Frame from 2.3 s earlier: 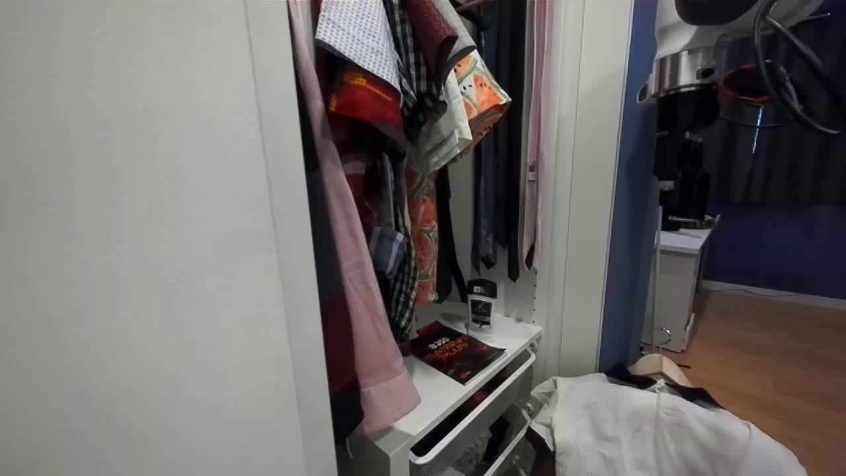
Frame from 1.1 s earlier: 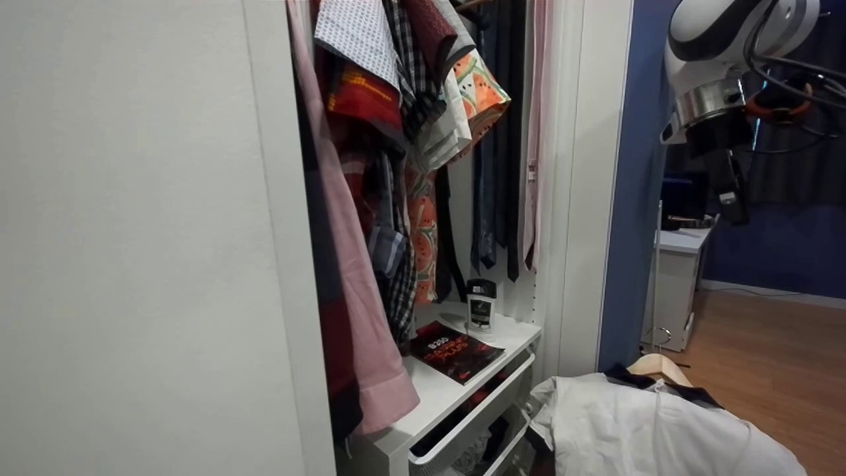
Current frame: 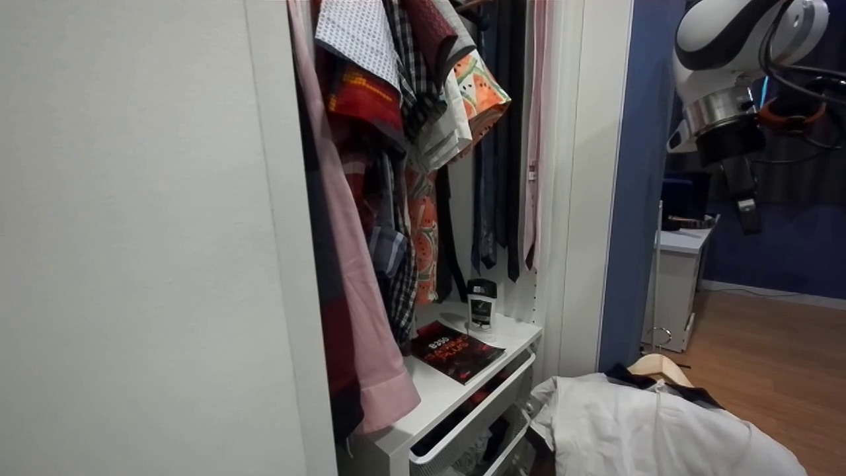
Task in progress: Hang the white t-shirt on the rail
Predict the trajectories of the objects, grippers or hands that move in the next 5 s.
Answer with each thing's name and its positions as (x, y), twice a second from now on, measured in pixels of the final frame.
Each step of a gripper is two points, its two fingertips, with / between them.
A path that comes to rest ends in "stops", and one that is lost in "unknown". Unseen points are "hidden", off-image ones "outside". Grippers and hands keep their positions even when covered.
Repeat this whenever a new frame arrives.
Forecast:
gripper: (755, 234)/(754, 229) (805, 257)/(822, 252) (834, 297)/outside (844, 321)/outside (838, 333)/outside (827, 365)/outside (817, 380)/outside (790, 387)/(825, 376) (774, 403)/(815, 399) (750, 403)/(788, 404) (747, 403)/(784, 405)

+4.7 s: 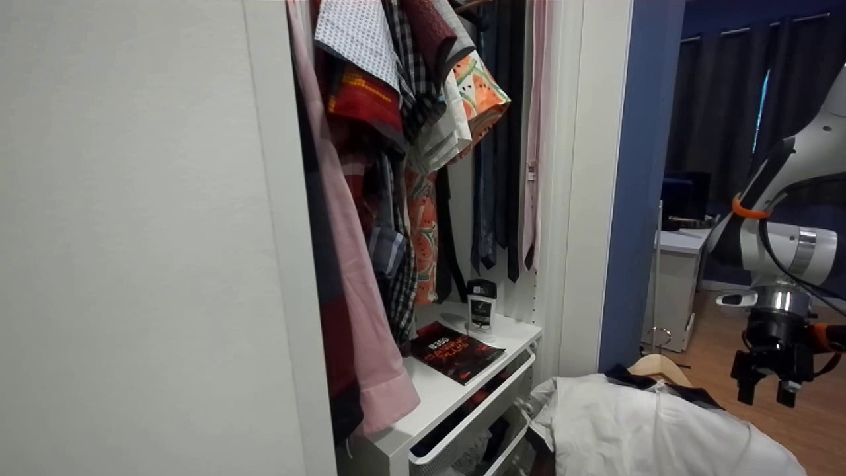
white polo shirt on wooden hanger: (654, 431) (654, 431) (654, 431) (654, 431) (654, 431) (654, 431) (654, 431) (656, 430) (659, 426) (670, 420) (683, 413)
gripper: (748, 403)/(785, 405) (747, 404)/(784, 406) (744, 410)/(779, 414) (731, 415)/(765, 420) (727, 425)/(761, 430) (721, 433)/(755, 438) (725, 437)/(746, 441) (731, 441)/(737, 442) (731, 426)/(737, 428) (737, 392)/(745, 393) (745, 378)/(753, 380)

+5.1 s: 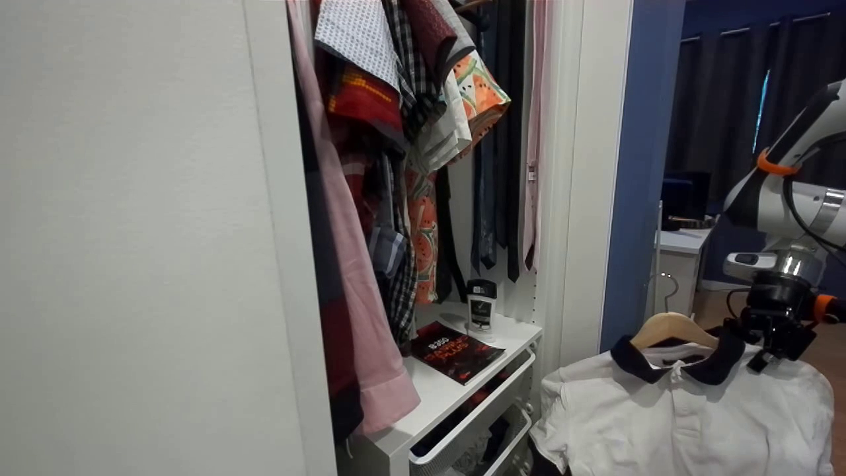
white polo shirt on wooden hanger: (686, 411) (699, 408) (698, 399) (696, 389) (692, 380) (681, 373) (638, 340) (607, 317) (593, 301) (579, 271) (570, 224)
gripper: (746, 372)/(756, 374) (762, 357)/(773, 358) (761, 336)/(773, 336) (741, 311)/(753, 311) (738, 293)/(750, 292) (734, 285)/(746, 285) (687, 224)/(697, 224) (668, 195)/(677, 195) (664, 192)/(673, 192) (647, 135)/(654, 135) (633, 94)/(637, 95)

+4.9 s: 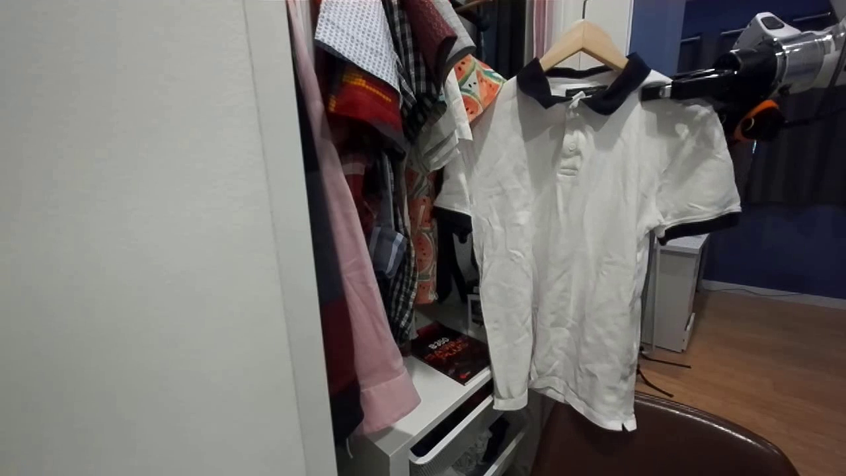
white polo shirt on wooden hanger: (572, 227) (555, 205) (535, 181) (527, 175) (518, 169) (507, 158) (503, 146) (500, 133) (501, 130) (503, 128) (492, 118)
gripper: (635, 98)/(640, 99) (618, 73)/(621, 74) (593, 54)/(595, 55) (590, 49)/(592, 51) (574, 39)/(575, 40) (562, 27)/(561, 29) outside outside outside outside outside

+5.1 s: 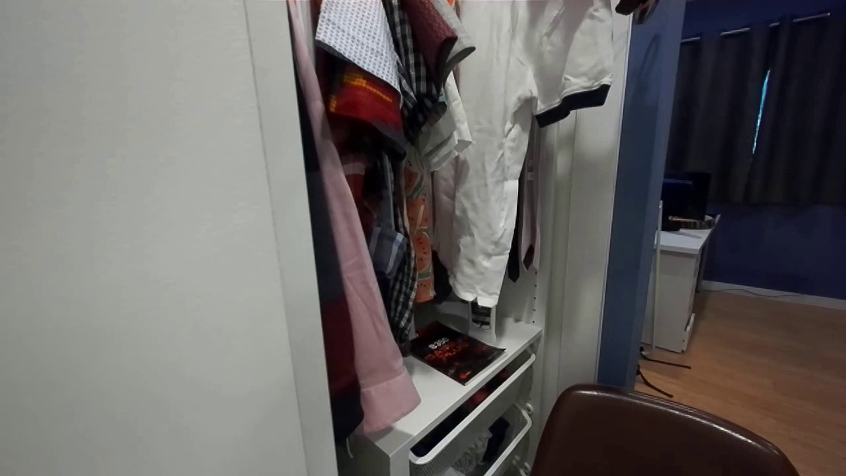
white polo shirt on wooden hanger: (490, 116) (483, 115) (482, 116) (471, 119) (464, 118) (457, 116) (448, 116) (442, 116) (441, 118) (438, 120) (433, 118)

